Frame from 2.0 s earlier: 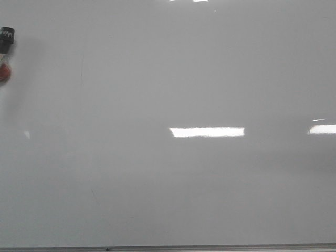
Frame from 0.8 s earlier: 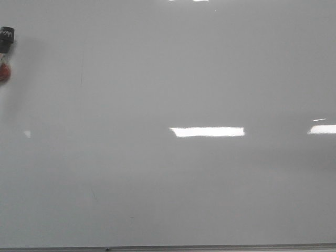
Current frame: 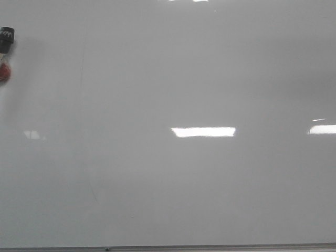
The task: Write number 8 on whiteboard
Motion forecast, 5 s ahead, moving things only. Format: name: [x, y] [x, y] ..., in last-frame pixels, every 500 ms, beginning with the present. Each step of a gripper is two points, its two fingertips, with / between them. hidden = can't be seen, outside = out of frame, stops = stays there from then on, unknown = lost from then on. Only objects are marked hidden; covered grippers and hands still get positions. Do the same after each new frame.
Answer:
marker with red magnet: [2, 60] [2, 60] [2, 60] [2, 60] [2, 60] [2, 60] [2, 56] [3, 35] [12, 14] [104, 59] [142, 70]
robot's left gripper: outside outside outside outside outside outside/[11, 89] outside/[5, 89] outside [2, 39]/[5, 41] [84, 81]/[84, 85] [117, 95]/[116, 100]
robot's right gripper: outside outside outside outside outside outside outside outside outside [331, 32]/outside [215, 34]/[214, 29]

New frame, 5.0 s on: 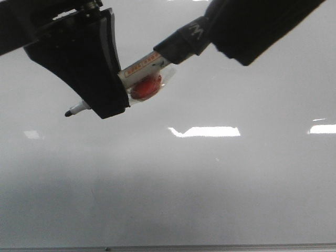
marker with red magnet: [142, 70] [148, 70] [181, 59] [248, 32] [291, 4] [276, 18] [269, 36] [271, 34] [269, 29] [249, 9] [242, 2]
robot's left gripper: [117, 94]/[116, 100] [125, 92]/[124, 97] [124, 75]/[120, 91] [5, 6]/[14, 14] outside/[11, 8] outside/[14, 5] [0, 1]/[14, 4] outside/[15, 2] outside/[15, 2] outside outside
robot's right gripper: [216, 34]/[215, 29] [173, 53]/[177, 48] [174, 49]/[176, 46] [318, 6]/[326, 7] outside [284, 7]/[295, 9] [284, 33]/[294, 34] [268, 69]/[278, 69] [282, 17]/[292, 19] outside outside

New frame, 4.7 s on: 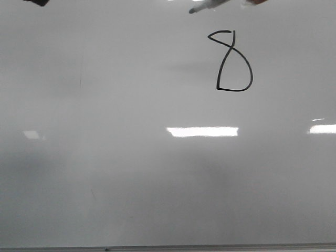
marker with red magnet: [242, 1] [243, 3] [244, 4] [244, 5] hidden hidden [0, 47] [0, 80] stops
robot's left gripper: outside outside/[197, 10] [215, 15]/[226, 20] [199, 25]/[203, 28] outside outside outside outside/[4, 91] outside outside outside

